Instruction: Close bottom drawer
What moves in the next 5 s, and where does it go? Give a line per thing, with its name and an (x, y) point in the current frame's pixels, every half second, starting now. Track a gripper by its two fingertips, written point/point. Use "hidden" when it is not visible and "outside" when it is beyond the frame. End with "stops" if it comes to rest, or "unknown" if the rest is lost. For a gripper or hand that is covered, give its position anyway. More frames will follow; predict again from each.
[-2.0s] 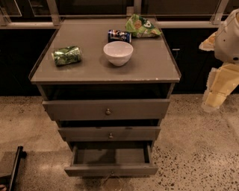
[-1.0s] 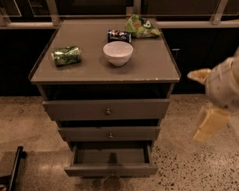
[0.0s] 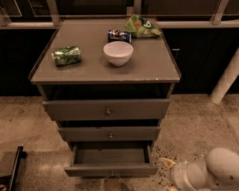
robot gripper with yellow fingers: (161, 159)/(163, 190) (155, 169)/(155, 190) (150, 179)/(149, 190) (149, 185)/(149, 188) (150, 184)/(150, 187) (151, 177)/(152, 180) (152, 172)/(153, 175) (153, 171)/(154, 174) (153, 170)/(154, 173) (153, 170)/(153, 172) (150, 170)/(151, 173)

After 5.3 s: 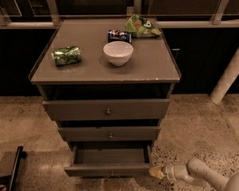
gray drawer with metal knob: (112, 160) (112, 159) (112, 158) (111, 155) (111, 153) (112, 152) (112, 151) stops
robot gripper with yellow fingers: (149, 170)/(149, 173) (147, 172)/(147, 175) (146, 172)/(146, 174) (145, 163)/(146, 165) (144, 159)/(145, 161) (142, 156)/(143, 159) (141, 155)/(142, 157) (141, 151)/(142, 154) (142, 150)/(142, 153) (143, 153)/(144, 155) (146, 158)/(147, 160)

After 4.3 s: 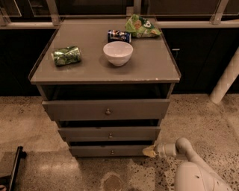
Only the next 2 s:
robot gripper with yellow fingers: (143, 151)/(143, 153) (145, 156)/(146, 159) (148, 156)/(147, 162) (151, 154)/(146, 165) (153, 151)/(146, 168)

